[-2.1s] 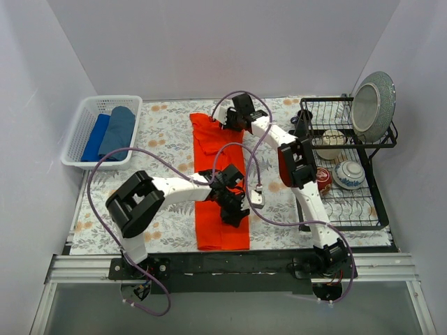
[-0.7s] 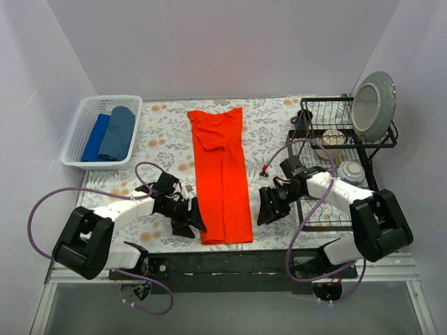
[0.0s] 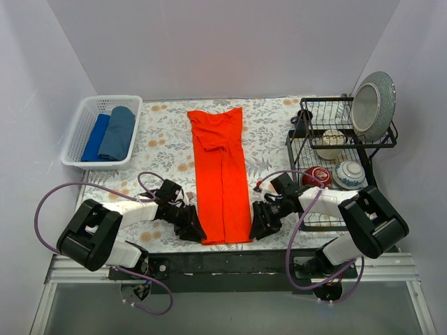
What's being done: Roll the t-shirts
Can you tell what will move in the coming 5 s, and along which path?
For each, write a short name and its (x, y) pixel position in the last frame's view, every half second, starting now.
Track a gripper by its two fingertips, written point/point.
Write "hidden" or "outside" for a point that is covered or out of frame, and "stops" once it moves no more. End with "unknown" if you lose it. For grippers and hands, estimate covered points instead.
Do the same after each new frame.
orange-red t-shirt: (221, 175) (221, 175) (221, 175) (221, 175) (219, 168) (218, 165) stops
robot's left gripper: (202, 241)/(207, 237) (203, 240)/(204, 240) (202, 240)/(204, 240) (203, 237)/(204, 236) (200, 220)/(201, 219) (196, 211)/(197, 210) (187, 186)/(193, 183) (200, 198)/(205, 203) (200, 203)/(200, 219) (203, 216)/(201, 226) (203, 214)/(203, 216)
robot's right gripper: (249, 237)/(256, 238) (246, 238)/(253, 240) (248, 240)/(251, 241) (251, 237)/(251, 237) (244, 217)/(244, 217) (242, 210)/(242, 210) (239, 188)/(243, 187) (249, 194)/(252, 189) (252, 190)/(256, 184) (252, 189)/(256, 181) (241, 205)/(243, 194)

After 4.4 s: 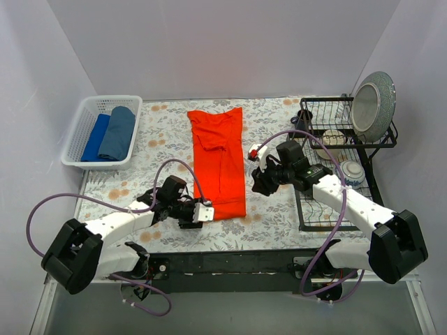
robot's left gripper: (204, 214)/(202, 225) (203, 217)/(203, 219) (207, 200)/(207, 202) (205, 199)/(205, 200) (200, 201)/(201, 218) (204, 204)/(205, 210) (202, 200)/(202, 202) (203, 209)/(203, 210) (204, 207)/(205, 208) (199, 204)/(200, 206) (205, 202)/(205, 218)
robot's right gripper: (252, 189)/(256, 181) (244, 203)/(247, 192) (231, 215)/(232, 200) (231, 214)/(232, 200) (232, 201)/(232, 201) (232, 204)/(232, 204) (232, 201)/(232, 201) (236, 213)/(236, 213) (237, 210)/(237, 210) stops

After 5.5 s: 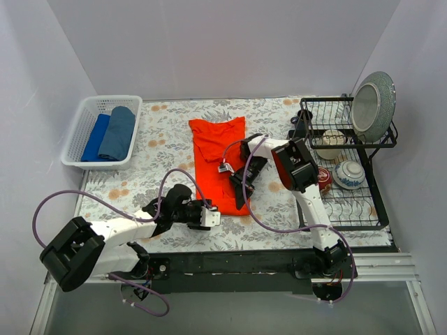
robot's left gripper: (212, 209)/(211, 221) (212, 213)/(212, 215) (213, 215)/(213, 217) (212, 210)/(212, 211) (211, 205)/(211, 207) (205, 202)/(206, 203) (209, 199)/(209, 200) (204, 194)/(206, 197) (207, 182)/(210, 198) (212, 204)/(212, 221) (214, 206)/(214, 208)
robot's right gripper: (238, 209)/(238, 209) (238, 206)/(239, 205) (244, 202)/(241, 180) (237, 216)/(233, 194) (234, 213)/(232, 197) (231, 202)/(231, 201) (236, 207)/(236, 206) (236, 204)/(235, 204) (235, 205)/(235, 205) (235, 207)/(235, 207) (233, 202)/(235, 201)

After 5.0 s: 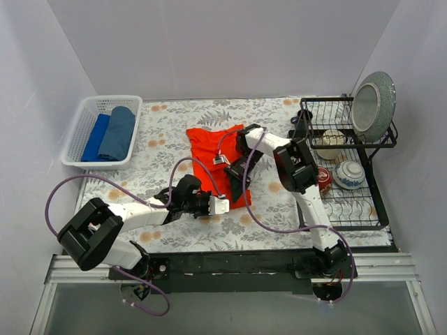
robot's left gripper: (214, 206)/(214, 208) (212, 203)/(213, 205) (214, 199)/(214, 200) (209, 195)/(211, 200) (205, 194)/(207, 208) (206, 198)/(207, 200) (205, 204)/(205, 205) (204, 201)/(205, 201) (192, 169)/(196, 180) (208, 198)/(208, 214) (213, 204)/(213, 208)
robot's right gripper: (233, 202)/(235, 201) (249, 200)/(248, 178) (236, 211)/(234, 188) (229, 197)/(229, 196) (227, 197)/(227, 196) (231, 199)/(231, 198) (233, 206)/(232, 205) (232, 204)/(232, 203) (235, 206)/(235, 206) stops

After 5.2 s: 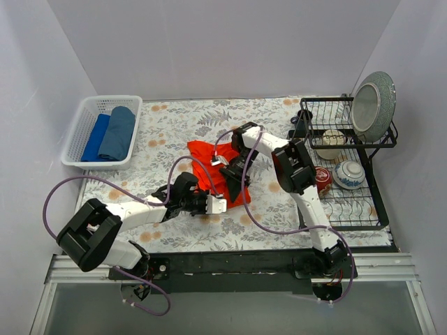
orange-red t-shirt: (220, 175) (219, 176) (218, 175) (215, 172) (214, 173) (215, 175) (217, 182) stops
robot's left gripper: (213, 205)/(213, 207) (215, 202)/(215, 204) (215, 198)/(215, 201) (210, 193)/(211, 197) (201, 180)/(205, 191) (205, 193)/(207, 199) (206, 201)/(206, 202) (199, 191)/(202, 198) (207, 201)/(207, 217) (208, 200)/(208, 216) (210, 204)/(210, 207)
robot's right gripper: (232, 202)/(237, 201) (254, 196)/(255, 175) (239, 206)/(236, 184) (232, 194)/(232, 193) (229, 196)/(229, 194) (231, 200)/(230, 198) (233, 210)/(233, 208) (232, 209)/(232, 209) (233, 209)/(233, 209) (233, 209)/(233, 209) (230, 205)/(234, 208)

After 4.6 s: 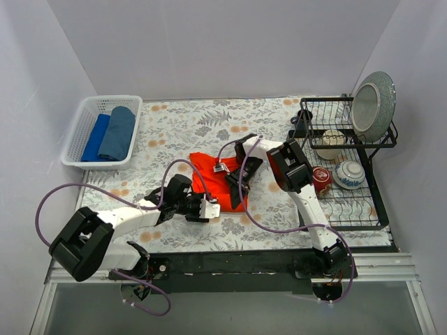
robot's left gripper: (209, 204)/(208, 215) (212, 205)/(211, 208) (211, 207)/(211, 209) (212, 206)/(212, 207) (210, 201)/(210, 203) (207, 195)/(208, 196) (208, 188)/(209, 189) (201, 166)/(203, 178) (209, 192)/(209, 206) (212, 194)/(210, 207) (214, 196)/(214, 200)
robot's right gripper: (233, 209)/(233, 209) (234, 202)/(237, 203) (251, 195)/(253, 171) (240, 210)/(236, 188) (234, 198)/(234, 198) (236, 199)/(236, 199) (237, 197)/(237, 197) (236, 197)/(236, 197) (236, 197)/(236, 197) (236, 198)/(236, 198) (242, 190)/(242, 187)

